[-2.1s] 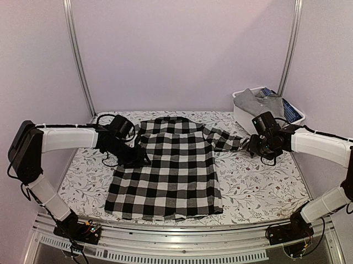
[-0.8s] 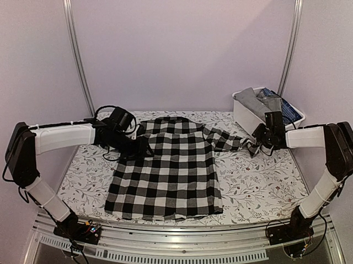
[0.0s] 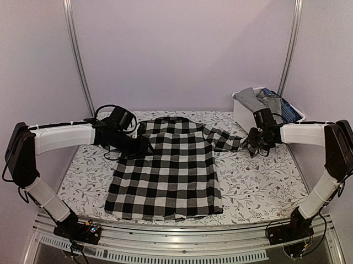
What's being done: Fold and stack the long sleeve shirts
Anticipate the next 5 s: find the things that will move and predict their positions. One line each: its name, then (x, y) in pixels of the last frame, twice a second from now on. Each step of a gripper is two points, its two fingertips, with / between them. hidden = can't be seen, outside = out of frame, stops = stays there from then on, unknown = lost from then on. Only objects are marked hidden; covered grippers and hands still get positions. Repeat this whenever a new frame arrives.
robot's left gripper: (146, 157)/(155, 154) (146, 157)/(156, 154) (146, 158)/(156, 155) (146, 158)/(156, 155) (146, 157)/(156, 154) (147, 156)/(157, 153) (150, 157)/(159, 153) (157, 152)/(167, 150) (178, 140)/(188, 141) (194, 136)/(205, 140) (200, 137)/(201, 138)
robot's right gripper: (250, 138)/(261, 143) (250, 138)/(258, 143) (251, 141)/(251, 141) (236, 132)/(236, 132) (215, 145)/(228, 146) (222, 166)/(237, 166) (228, 158)/(240, 160) (232, 168)/(234, 168) (223, 136)/(224, 136) (206, 132)/(207, 132) (202, 134)/(203, 134)

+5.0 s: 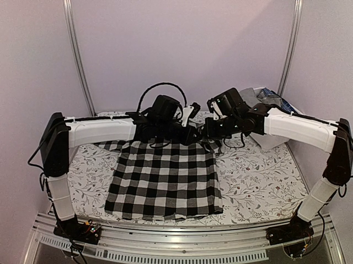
black and white checkered shirt: (163, 168) (163, 168) (162, 166) (161, 166) (160, 166) (156, 166) (152, 165) (150, 164) stops
robot's left gripper: (200, 137)/(201, 138) (194, 130)/(194, 130) (175, 112)/(175, 112) (153, 102)/(153, 102) (146, 104)/(147, 104) (144, 103)/(144, 103) (136, 94)/(136, 94) (133, 83)/(133, 83) (135, 90)/(135, 90) (135, 93)/(135, 93) (135, 96)/(135, 96)
robot's right gripper: (202, 134)/(203, 134) (205, 135)/(220, 137) (221, 162)/(233, 163) (213, 179)/(223, 179) (211, 196)/(220, 196) (210, 199)/(210, 199) (182, 196)/(182, 196) (175, 202)/(175, 202) (164, 198)/(165, 198) (159, 201)/(168, 200) (171, 173)/(177, 174)

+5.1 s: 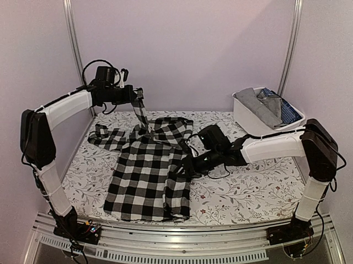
robot's left gripper: (135, 96)/(135, 96) (135, 96)/(135, 96) (134, 97)/(134, 96) (134, 97)/(134, 97) (134, 97)/(134, 97) (135, 97)/(135, 97) (140, 106)/(140, 106) (156, 128)/(157, 128) (174, 167)/(174, 167) (165, 178)/(172, 180) (152, 164)/(160, 163)
robot's right gripper: (172, 177)/(177, 177) (182, 209)/(186, 209) (181, 219)/(185, 218) (163, 185)/(167, 185) (161, 210)/(165, 209) (169, 173)/(173, 174) (178, 176)/(181, 178) (182, 148)/(188, 150) (193, 146)/(203, 147) (187, 164)/(196, 164) (182, 179)/(190, 177)

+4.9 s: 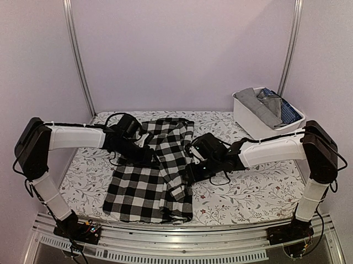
robot's left gripper: (152, 166)/(160, 165) (152, 156)/(159, 154) (157, 154)/(158, 153) (158, 154)/(159, 153) (152, 147)/(159, 146) (149, 152)/(156, 150) (148, 149)/(155, 148) (149, 150)/(156, 149) (152, 156)/(158, 155) (154, 159)/(161, 158) (155, 156)/(161, 155)
robot's right gripper: (183, 178)/(191, 176) (181, 181)/(185, 180) (183, 184)/(184, 184) (185, 191)/(192, 190) (184, 197)/(190, 195) (180, 197)/(188, 194) (175, 188)/(176, 188) (175, 202)/(189, 199) (180, 193)/(181, 193) (174, 195)/(182, 194) (183, 191)/(185, 191)

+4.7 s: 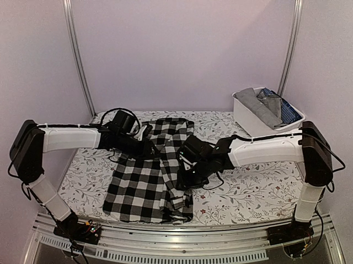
black and white checkered shirt: (150, 169) (150, 169) (150, 169) (151, 168) (151, 168) (151, 168) (151, 168) (151, 168) (151, 168) (151, 168) (162, 168)
robot's left gripper: (155, 157)/(161, 156) (155, 157)/(162, 155) (165, 150)/(170, 149) (166, 151)/(170, 149) (164, 150)/(169, 149) (156, 144)/(161, 143) (144, 155)/(150, 154) (142, 155)/(148, 154) (141, 154)/(146, 152) stops
robot's right gripper: (177, 189)/(184, 188) (181, 199)/(184, 199) (179, 187)/(187, 186) (181, 130)/(184, 131) (177, 131)/(177, 131) (180, 130)/(181, 130) (181, 119)/(185, 122) (185, 143)/(193, 145) (185, 160)/(195, 161) (185, 172)/(192, 172) (192, 171)/(192, 171)

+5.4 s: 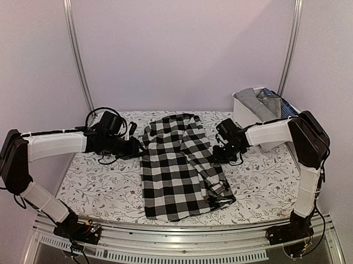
black and white checkered shirt: (175, 167) (188, 170) (189, 171) (189, 171) (188, 171) (172, 168) (174, 168) (176, 169) stops
robot's left gripper: (141, 155)/(146, 153) (130, 151)/(135, 149) (107, 144)/(114, 140) (111, 146)/(115, 143) (105, 130)/(105, 130) (98, 123)/(98, 123) (142, 120)/(142, 120) (152, 127)/(152, 127) (154, 130)/(154, 129) (154, 132)/(154, 131) (144, 132)/(147, 128)
robot's right gripper: (216, 161)/(217, 161) (231, 169)/(231, 169) (227, 165)/(240, 166) (215, 159)/(229, 159) (210, 165)/(224, 165) (201, 163)/(215, 164) (191, 155)/(205, 156) (171, 136)/(182, 138) (158, 129)/(166, 132) (162, 134)/(162, 134) (174, 125)/(174, 125)

